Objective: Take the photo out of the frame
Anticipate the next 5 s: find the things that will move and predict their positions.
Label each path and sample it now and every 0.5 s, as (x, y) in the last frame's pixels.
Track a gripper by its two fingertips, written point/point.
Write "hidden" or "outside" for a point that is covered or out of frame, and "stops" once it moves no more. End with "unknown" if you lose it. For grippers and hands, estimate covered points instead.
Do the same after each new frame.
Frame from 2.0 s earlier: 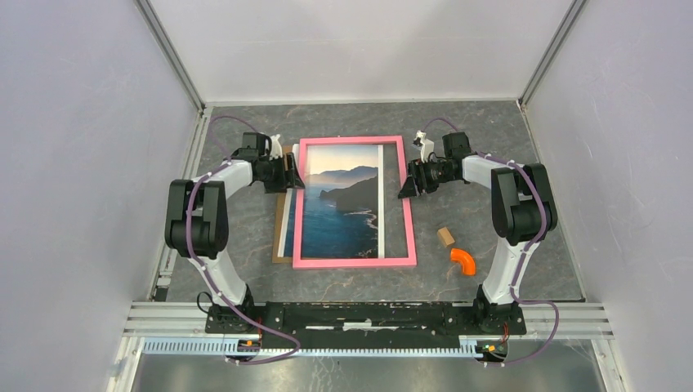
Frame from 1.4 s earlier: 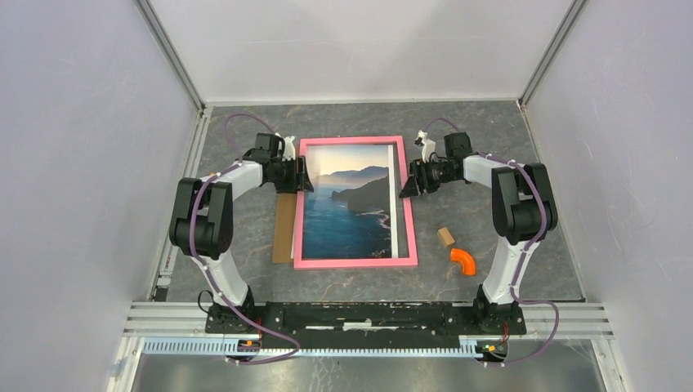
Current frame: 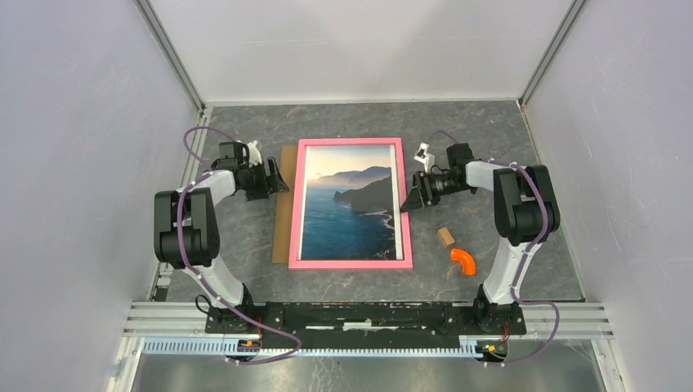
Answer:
pink picture frame: (350, 200) (336, 202) (329, 201) (324, 201) (323, 198) (326, 195) (329, 192) (334, 187) (342, 185) stops
coastal landscape photo: (348, 200) (334, 202) (327, 201) (322, 201) (321, 199) (323, 197) (326, 195) stops
robot's left gripper: (269, 196)/(289, 190) (277, 193)/(294, 188) (277, 193)/(292, 188) (271, 193)/(289, 185) (265, 197)/(278, 184) (271, 200)/(281, 190) (275, 192)/(285, 189) (280, 189)/(295, 183) (285, 186)/(303, 180) (258, 175)/(273, 166) (267, 167)/(275, 156)
robot's right gripper: (400, 210)/(408, 208) (386, 217)/(392, 216) (380, 214)/(385, 212) (375, 211)/(380, 209) (375, 204)/(381, 203) (373, 209)/(380, 208) (380, 196)/(386, 194) (378, 181)/(390, 177) (385, 176)/(402, 168) (386, 180)/(401, 168) (391, 186)/(405, 174)

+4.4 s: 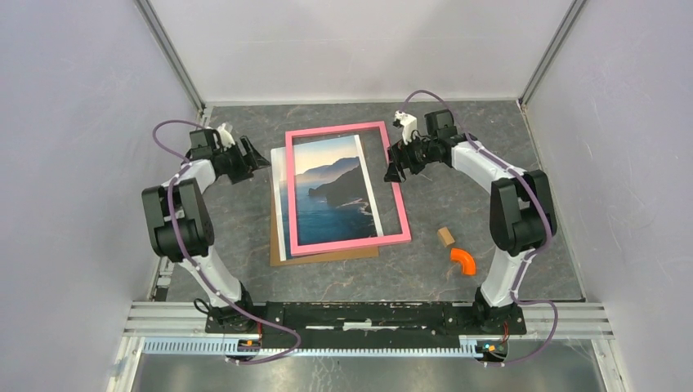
pink picture frame: (342, 185) (342, 185) (347, 185) (351, 185) (360, 188) stops
robot's left gripper: (254, 174)/(270, 164) (267, 168)/(277, 158) (270, 166)/(275, 157) (278, 161)/(282, 155) (283, 166)/(293, 157) (262, 151)/(270, 144) (269, 157)/(275, 151) (274, 152)/(278, 148) (277, 157)/(280, 154) (283, 170)/(285, 167) (286, 184)/(288, 182)
robot's right gripper: (385, 178)/(400, 166) (390, 187)/(404, 175) (392, 185)/(406, 174) (392, 185)/(406, 174) (392, 186)/(406, 175) (392, 191)/(405, 181) stops

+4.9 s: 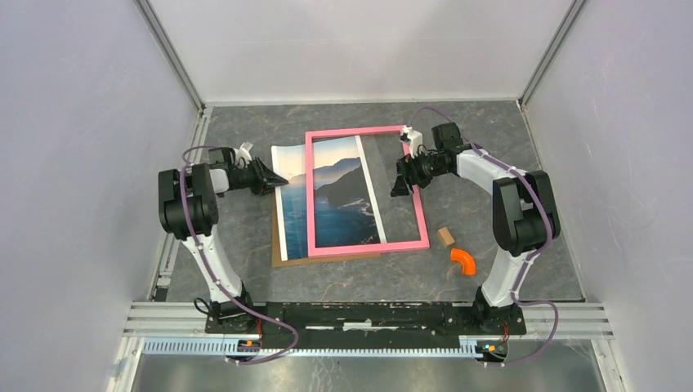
pink picture frame: (362, 188) (362, 188) (363, 187) (346, 189) (330, 194) (326, 195) (326, 195) (326, 195) (326, 195) (323, 194) (319, 194)
coastal landscape photo: (327, 195) (317, 191) (289, 180) (258, 147) (260, 121) (291, 144) (327, 185) (326, 191) (323, 192) stops
robot's left gripper: (286, 184)/(288, 182) (284, 180)/(284, 180) (264, 159)/(264, 159) (233, 117)/(233, 117) (243, 104)/(243, 104) (289, 106)/(289, 106) (296, 165)/(296, 165) (287, 170)/(294, 165) (252, 178)/(271, 167) (264, 186)/(284, 177) (265, 184)/(284, 175)
robot's right gripper: (392, 193)/(404, 184) (394, 193)/(406, 184) (414, 190)/(430, 185) (393, 191)/(405, 184) (372, 203)/(382, 196) (400, 190)/(412, 186) (401, 196)/(414, 192) (387, 200)/(398, 195) (376, 189)/(388, 183) (368, 181)/(380, 174) (363, 178)/(376, 170)

